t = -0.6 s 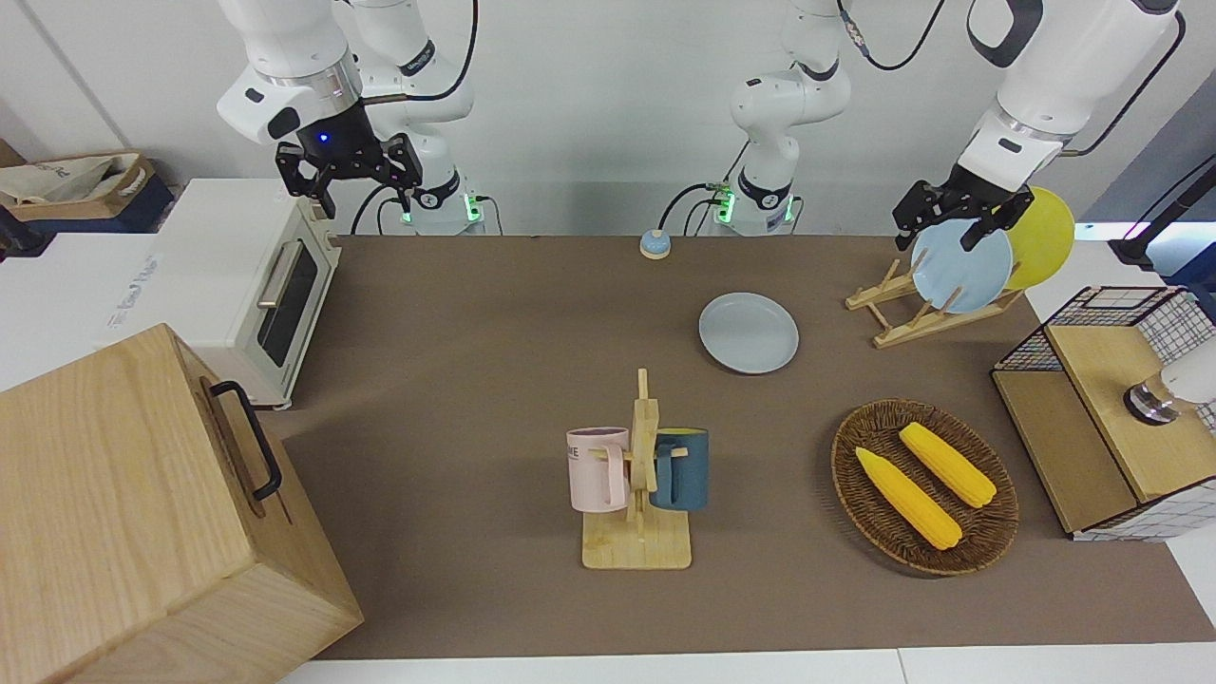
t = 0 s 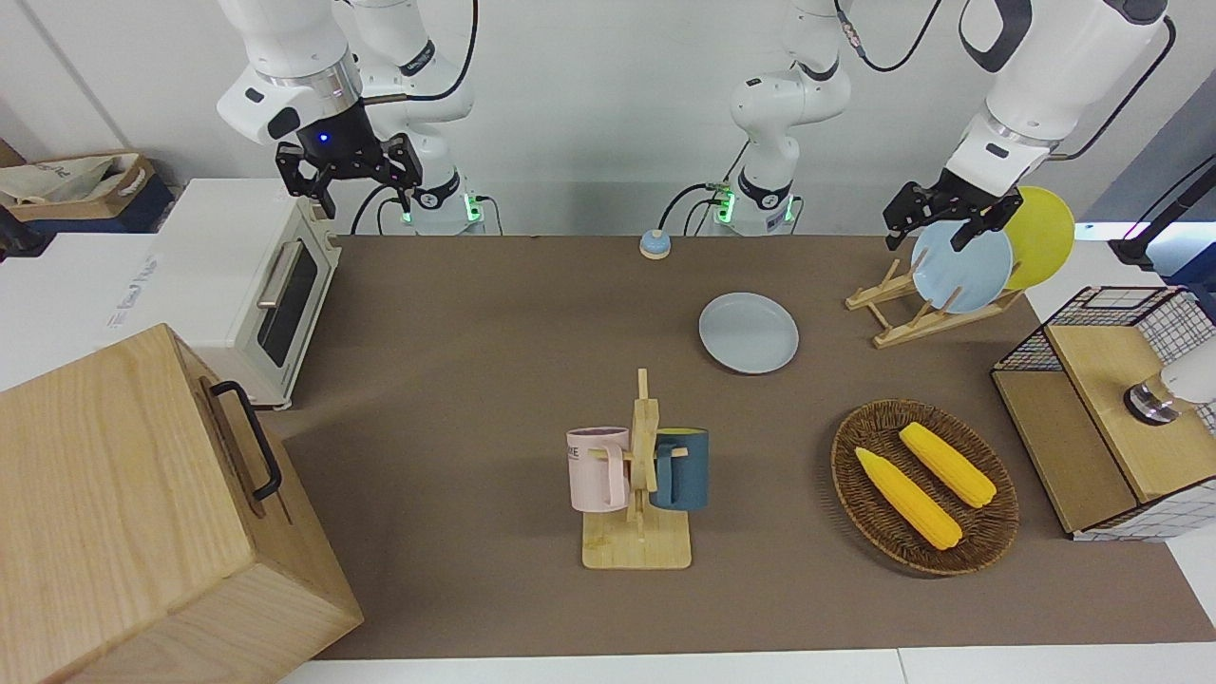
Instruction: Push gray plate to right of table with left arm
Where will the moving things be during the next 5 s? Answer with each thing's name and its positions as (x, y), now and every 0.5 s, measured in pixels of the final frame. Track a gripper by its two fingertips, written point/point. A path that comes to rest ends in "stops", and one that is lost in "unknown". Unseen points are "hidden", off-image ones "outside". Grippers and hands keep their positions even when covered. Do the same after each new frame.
gray plate: (749, 332) (749, 332) (749, 332) (749, 332) (749, 332) (749, 332) (748, 332) (745, 333) (721, 336) (662, 338) (597, 340)
robot's left gripper: (893, 245)/(953, 245) (879, 254)/(936, 255) (852, 280)/(904, 281) (825, 309)/(873, 308) (788, 324)/(833, 324) (775, 325)/(818, 326) (776, 331)/(802, 332) (787, 333)/(791, 333) (763, 337)/(765, 337) (707, 338)/(709, 338) (639, 337)/(641, 337)

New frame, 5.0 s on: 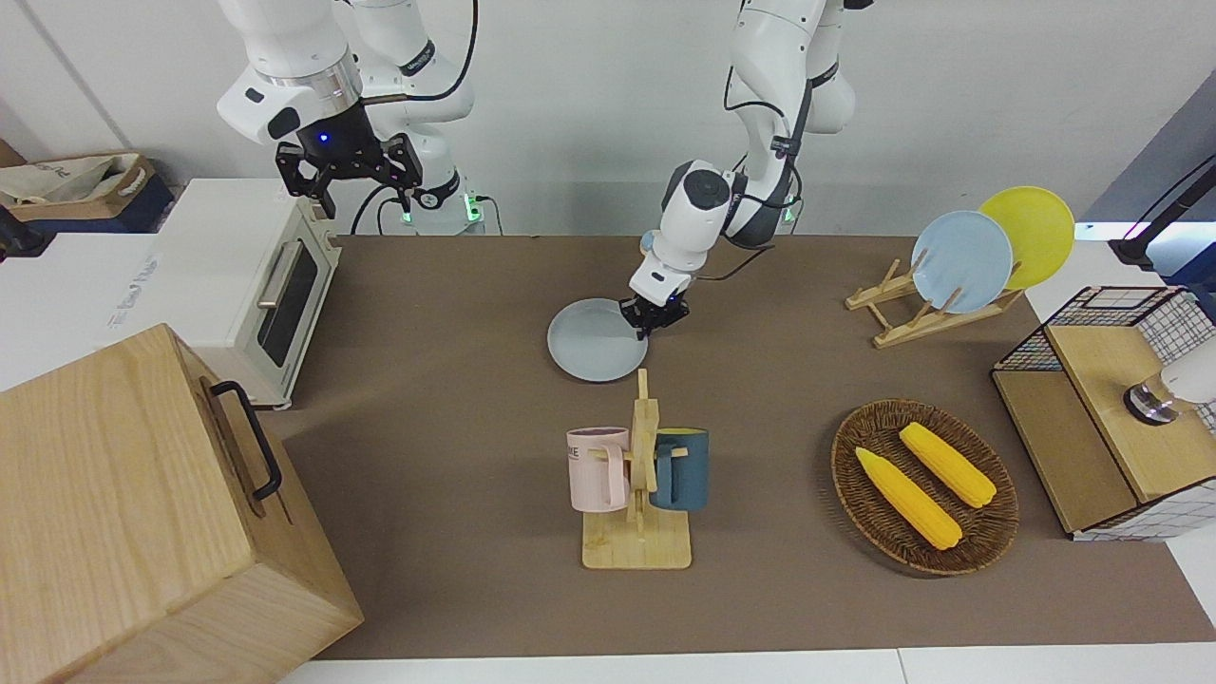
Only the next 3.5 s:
gray plate: (597, 340) (545, 340) (494, 340) (477, 338) stops
robot's left gripper: (639, 337)/(641, 337) (574, 333)/(576, 333) (531, 334)/(533, 334) (520, 332)/(525, 331) (505, 332)/(542, 329) (530, 338)/(576, 335) (594, 334)/(642, 334) (680, 319)/(731, 323)

